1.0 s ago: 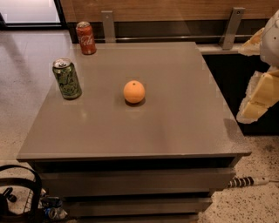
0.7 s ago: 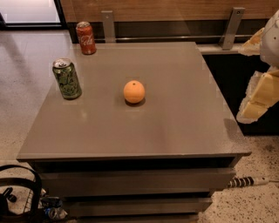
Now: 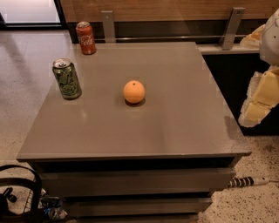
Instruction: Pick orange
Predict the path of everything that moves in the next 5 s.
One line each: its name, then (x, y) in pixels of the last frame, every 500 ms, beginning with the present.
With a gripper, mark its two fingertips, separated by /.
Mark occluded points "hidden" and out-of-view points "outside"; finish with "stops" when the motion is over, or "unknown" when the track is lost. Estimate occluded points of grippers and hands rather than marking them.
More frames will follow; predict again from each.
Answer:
robot gripper: (242, 123)/(241, 44) (215, 122)/(218, 54) (187, 121)/(195, 64) (165, 120)/(176, 71) (152, 119)/(165, 72) (145, 117)/(163, 73) (140, 114)/(164, 71) (136, 114)/(160, 72) (126, 113)/(150, 75) (122, 104)/(137, 79) (123, 99)/(132, 82)

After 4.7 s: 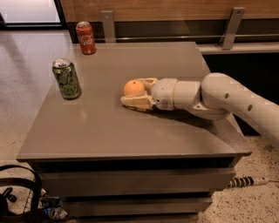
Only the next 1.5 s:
orange: (134, 91) (134, 91) (133, 91) (131, 82)
robot gripper: (123, 100)/(133, 81) (123, 99)/(131, 82) (122, 99)/(130, 83) (120, 91)/(128, 73)

